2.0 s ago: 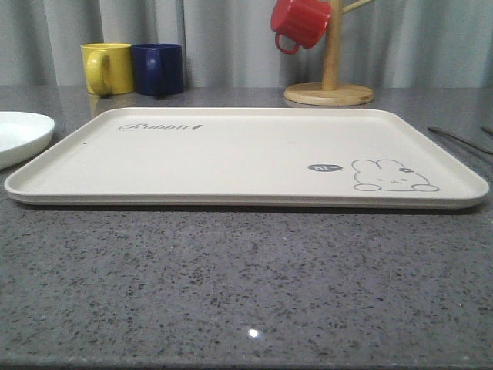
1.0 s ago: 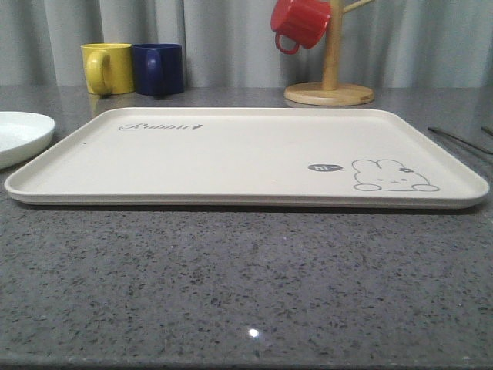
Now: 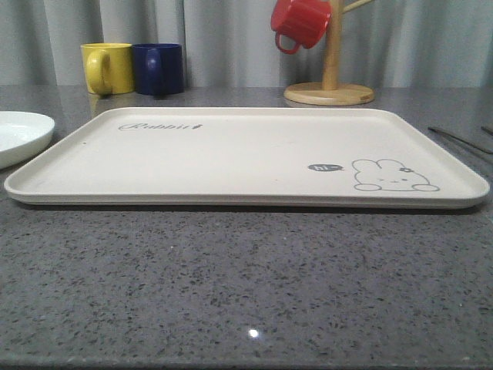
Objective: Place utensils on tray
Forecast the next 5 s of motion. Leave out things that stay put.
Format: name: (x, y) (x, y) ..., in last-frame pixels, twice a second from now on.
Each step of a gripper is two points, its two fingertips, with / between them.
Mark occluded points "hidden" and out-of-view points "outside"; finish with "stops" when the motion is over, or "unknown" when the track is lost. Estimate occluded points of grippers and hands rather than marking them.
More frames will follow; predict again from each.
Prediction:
white plate: (22, 137) (22, 137) (22, 137) (22, 137) (22, 137) (23, 132) (45, 53) (120, 51) (165, 104) (172, 129) (170, 135)
robot's left gripper: outside outside outside outside outside outside outside (53, 30)/(54, 30) (114, 99)/(115, 99) (115, 112)/(116, 111) (102, 119)/(117, 114)

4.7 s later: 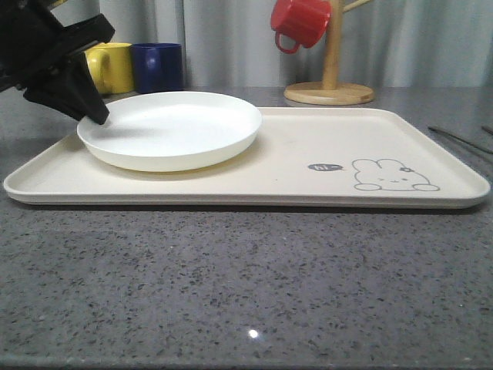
white plate: (169, 131) (171, 137) (173, 143) stops
robot's left gripper: (110, 115)/(111, 115) (100, 117)/(126, 106) (50, 6)/outside outside outside outside stops
robot's right gripper: outside outside outside outside outside outside outside outside outside outside (487, 141)/outside

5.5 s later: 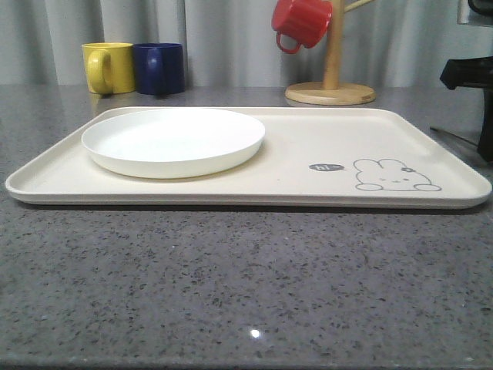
metal fork: (465, 142) (456, 101) (383, 87) (338, 123) (317, 152) stops
robot's right gripper: outside (484, 115)/(489, 115) (368, 71)/(372, 72) (322, 127)/(326, 128) (315, 137)/(320, 138) (302, 133)/(331, 140) (339, 79)/(374, 84) (490, 67)/outside outside outside outside

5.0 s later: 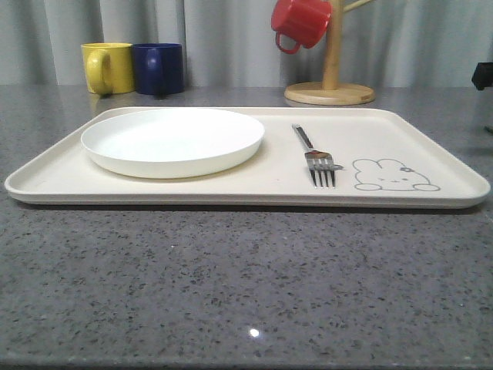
pair of metal chopsticks: (489, 129) (481, 55) (389, 117) (367, 153) (363, 158) stops
robot's right gripper: outside outside (378, 98)/(388, 100) (359, 136)/(368, 137) (352, 139)/(372, 143) (374, 101)/(406, 105) outside outside outside outside outside

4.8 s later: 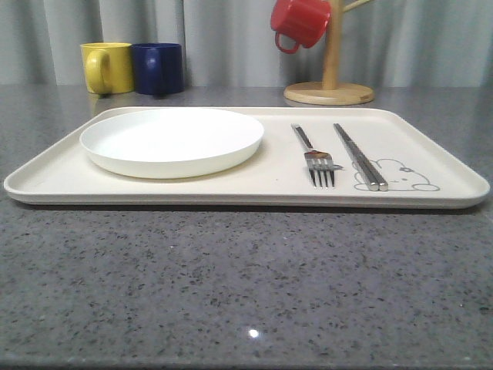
metal spoon: hidden (444, 93) (411, 152) (407, 161) stops
robot's right gripper: outside (430, 79)/(436, 79) (397, 137)/(403, 138) (386, 142)/(410, 143) (423, 70)/(451, 70) outside outside outside outside outside outside

